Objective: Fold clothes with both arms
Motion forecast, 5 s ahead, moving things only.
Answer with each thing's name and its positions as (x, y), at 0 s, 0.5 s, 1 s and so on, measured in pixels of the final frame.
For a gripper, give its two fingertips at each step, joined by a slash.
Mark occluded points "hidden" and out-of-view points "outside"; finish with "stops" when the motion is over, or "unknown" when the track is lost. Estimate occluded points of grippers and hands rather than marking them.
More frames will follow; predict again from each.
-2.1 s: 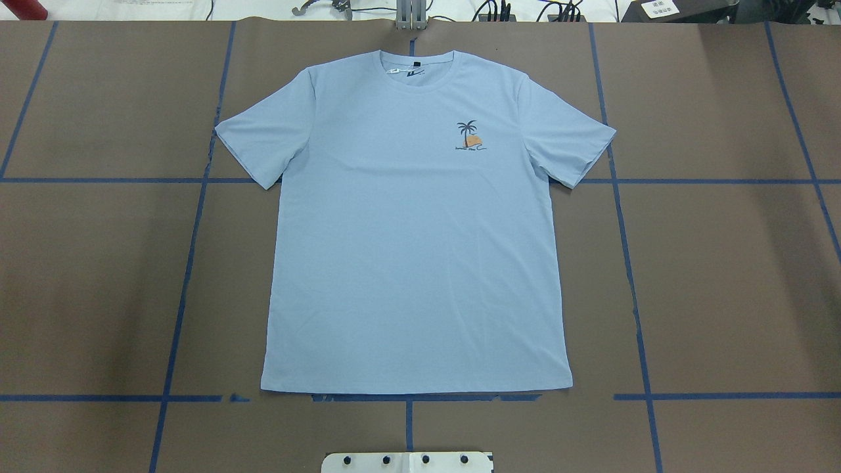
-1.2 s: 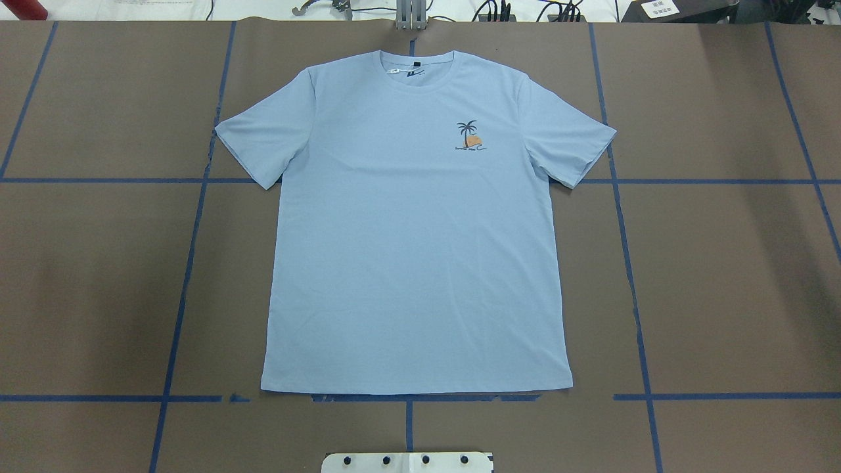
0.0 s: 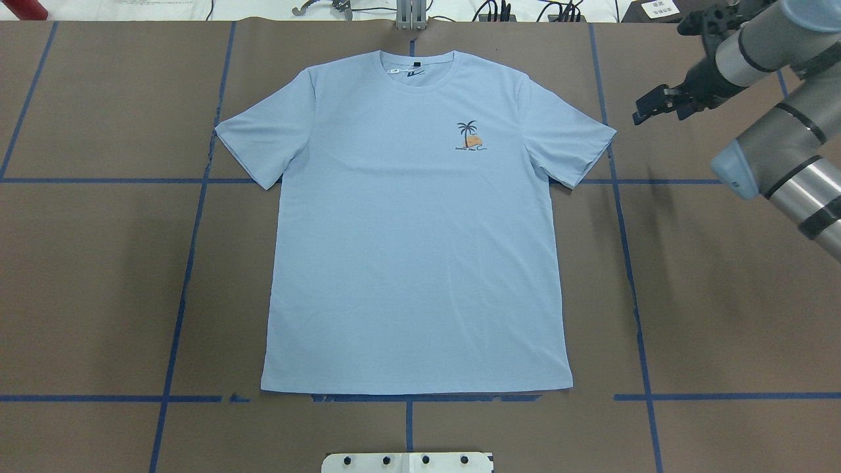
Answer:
robot's right gripper: (636, 121)/(677, 117) (598, 134)/(640, 131) (596, 140)/(637, 135) (588, 134)/(629, 129) (588, 134)/(626, 130) (594, 137)/(625, 134) (605, 138)/(613, 137) (605, 134)/(605, 134) (569, 117)/(570, 117) (499, 113)/(499, 113) (475, 90)/(476, 90)

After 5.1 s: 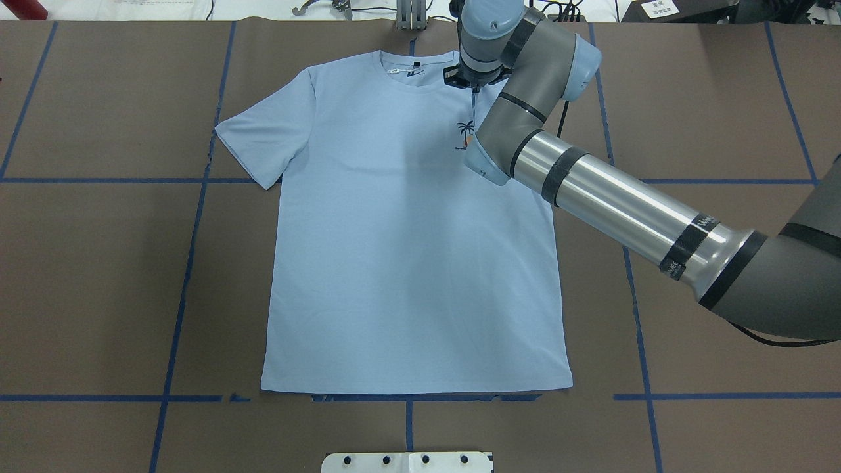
robot's left gripper: outside outside/(3, 76) (56, 64)/(102, 71) (162, 107)/(207, 105) (196, 115)/(237, 110) (207, 126)/(246, 121) (207, 129)/(243, 124) (213, 131)/(241, 127) (232, 127)/(234, 127) (269, 108)/(270, 108) (349, 112)/(350, 111)
robot's right gripper: (474, 89)/(475, 89) (459, 88)/(484, 84) (477, 87)/(522, 85) (538, 102)/(589, 105) (570, 112)/(621, 117) (581, 119)/(631, 125) (579, 122)/(630, 130) (581, 121)/(632, 129) (582, 120)/(633, 127) stops

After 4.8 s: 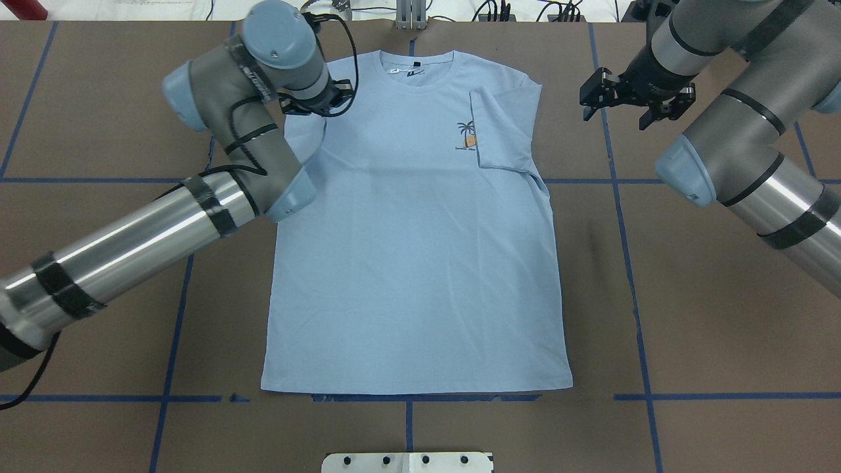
robot's left gripper: (324, 110)/(325, 110) (357, 109)/(358, 109) (358, 106)/(369, 102) (345, 114)/(388, 103) (285, 151)/(330, 148) (249, 167)/(297, 167) stops
robot's right gripper: (586, 117)/(637, 126) (588, 119)/(639, 127) (588, 121)/(639, 129) (586, 132)/(637, 140) (576, 226)/(628, 234) (536, 325)/(588, 331) (537, 362)/(588, 367) (539, 369)/(587, 373) (545, 375)/(580, 378) (553, 378)/(570, 379) (558, 377)/(560, 377)

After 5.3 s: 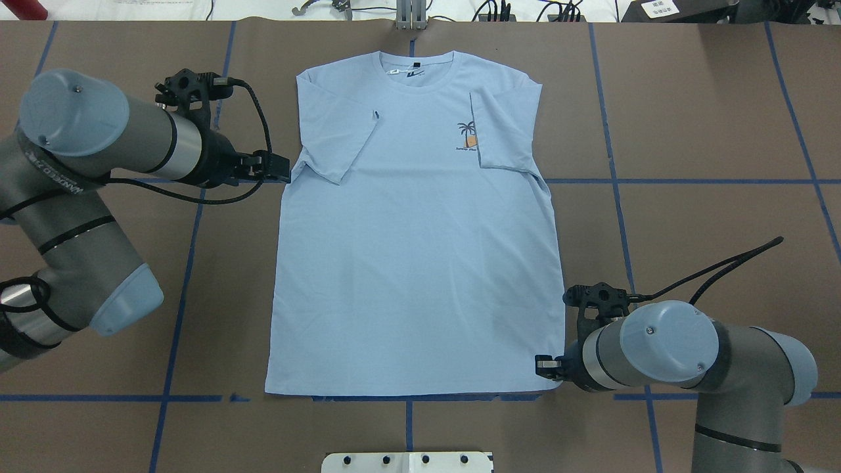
light blue T-shirt: (417, 229) (416, 228) (415, 227) (415, 227) (415, 227) (415, 228) (416, 229) (416, 230) (417, 236) (419, 248) (420, 261)
robot's left gripper: (242, 183)/(289, 180) (255, 294)/(302, 278) (254, 358)/(302, 339) (251, 375)/(298, 357) (253, 384)/(297, 367) (257, 383)/(292, 371) (269, 380)/(285, 374) (277, 377)/(278, 377) (275, 392)/(276, 392) (269, 447)/(270, 447) (258, 405)/(259, 405)
robot's right gripper: (555, 375)/(556, 375) (550, 364)/(552, 364) (548, 354)/(549, 354) (547, 351)/(549, 351) (547, 348)/(549, 348) (548, 346)/(550, 346) (549, 343)/(551, 343) (553, 341)/(554, 341) (565, 359)/(567, 359) (606, 408)/(608, 409) (587, 336)/(589, 336)

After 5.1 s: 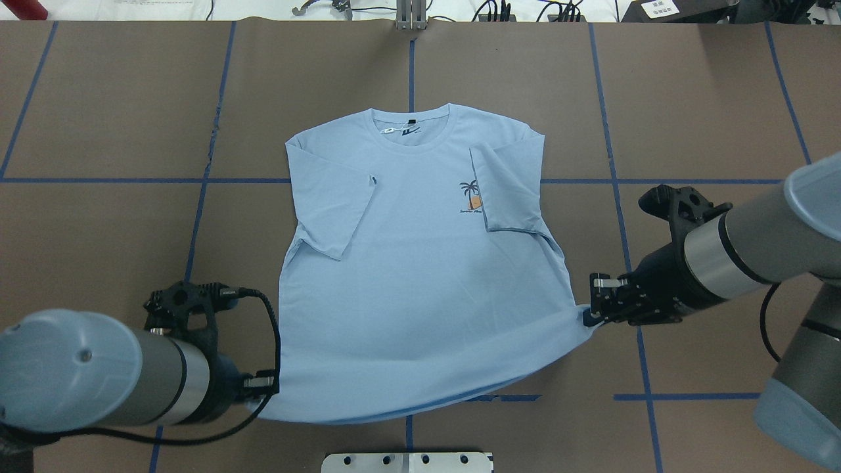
light blue T-shirt: (420, 263) (421, 240) (421, 218) (422, 198) (422, 194) stops
robot's left gripper: (257, 391)/(259, 391) (262, 277)/(263, 277) (255, 196)/(257, 196) (264, 162)/(265, 162) (278, 150)/(279, 149) (285, 132)/(286, 132) (284, 122)/(285, 122) (289, 120)/(289, 119) (293, 119)/(295, 119) (281, 121)/(309, 114) (275, 119)/(319, 106)
robot's right gripper: (586, 320)/(587, 321) (582, 225)/(584, 226) (564, 165)/(565, 166) (552, 114)/(554, 114) (545, 107)/(546, 108) (543, 110)/(544, 110) (540, 109)/(541, 109) (538, 111)/(539, 112) (535, 114)/(537, 115) (517, 112)/(550, 126) (520, 186)/(564, 199)

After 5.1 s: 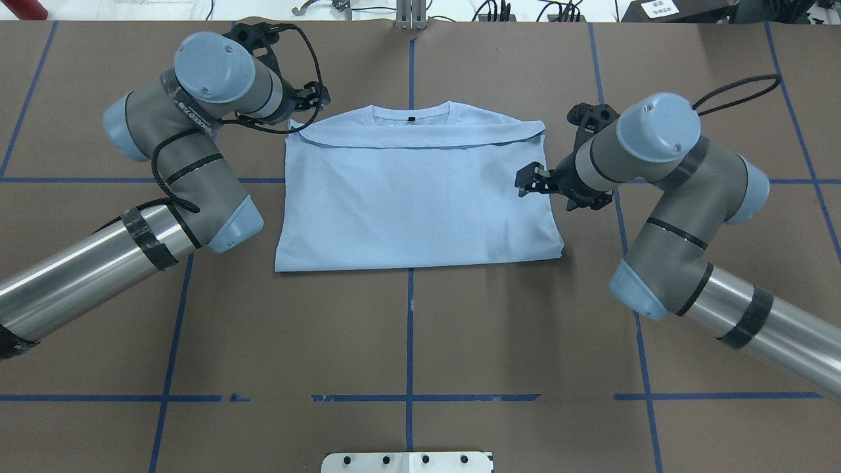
light blue T-shirt: (418, 191) (418, 191) (420, 193) (433, 209) (469, 261) (505, 312) (513, 322) stops
robot's left gripper: (275, 118)/(319, 106) (276, 118)/(320, 106) (275, 118)/(320, 106) (275, 118)/(320, 105) (276, 117)/(320, 104) (274, 119)/(319, 106) (294, 144)/(339, 131) (315, 226)/(357, 207) (324, 306)/(363, 282) (323, 318)/(359, 295) (327, 321)/(358, 302)
robot's right gripper: (522, 194)/(566, 206) (530, 226)/(572, 236) (541, 240)/(553, 242) (563, 268)/(564, 268) (598, 370)/(599, 370) (608, 460)/(616, 460) (583, 419)/(626, 424) (563, 323)/(613, 338) (562, 292)/(612, 309) stops

